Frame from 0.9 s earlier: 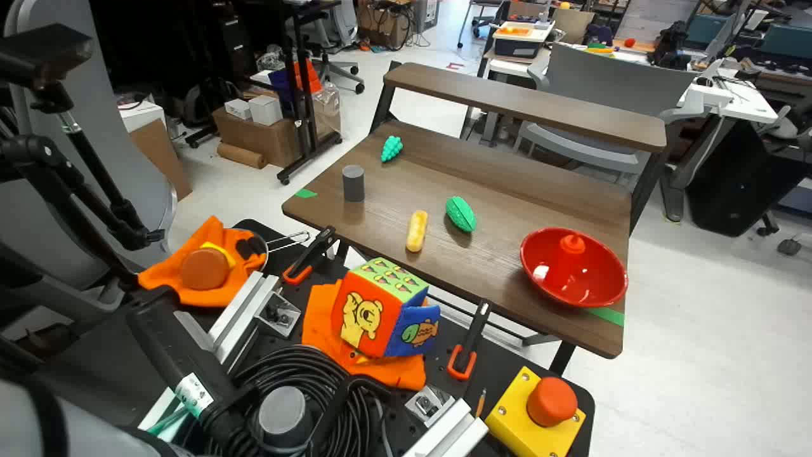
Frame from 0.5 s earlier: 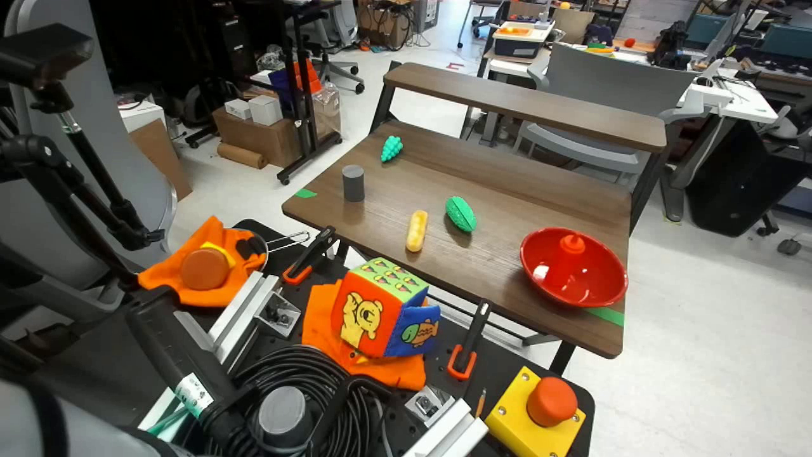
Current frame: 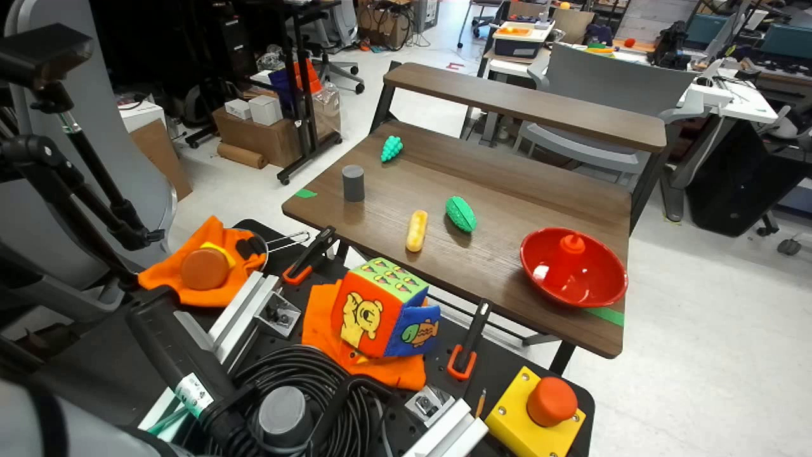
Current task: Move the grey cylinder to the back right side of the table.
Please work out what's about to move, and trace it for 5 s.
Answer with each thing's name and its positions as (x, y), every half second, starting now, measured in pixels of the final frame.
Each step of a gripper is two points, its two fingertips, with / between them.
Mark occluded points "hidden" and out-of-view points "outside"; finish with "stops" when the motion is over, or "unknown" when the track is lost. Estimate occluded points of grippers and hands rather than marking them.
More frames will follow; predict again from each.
grey cylinder: (354, 183) (354, 183) (354, 183) (354, 183) (354, 183) (354, 182) (354, 181) (396, 152) (467, 105) (512, 131) (525, 176)
gripper: outside (399, 3)/outside (410, 82)/(357, 73) (387, 129)/(342, 121) (378, 163)/(338, 157) (377, 182)/(338, 177) (365, 190)/(342, 187) (366, 151)/(353, 149) (461, 87)/(447, 84) (521, 139)/(507, 136) (529, 192)/(516, 188)

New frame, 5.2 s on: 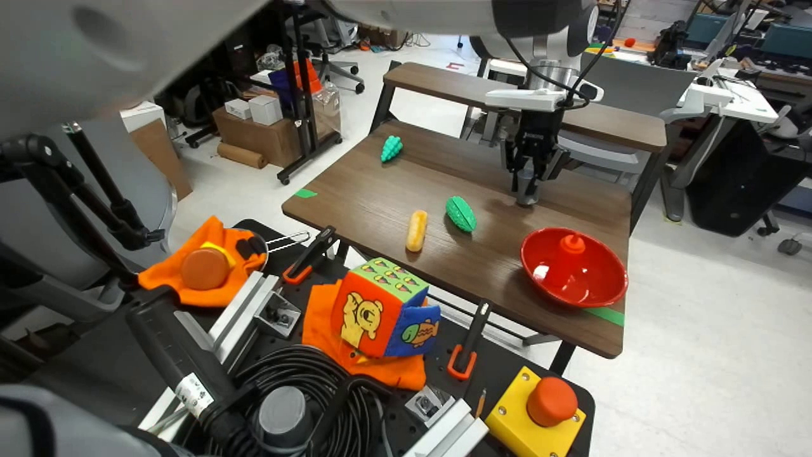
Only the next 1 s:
gripper: (529, 197)/(516, 193) (533, 197)/(511, 193) (560, 125)/(515, 125)

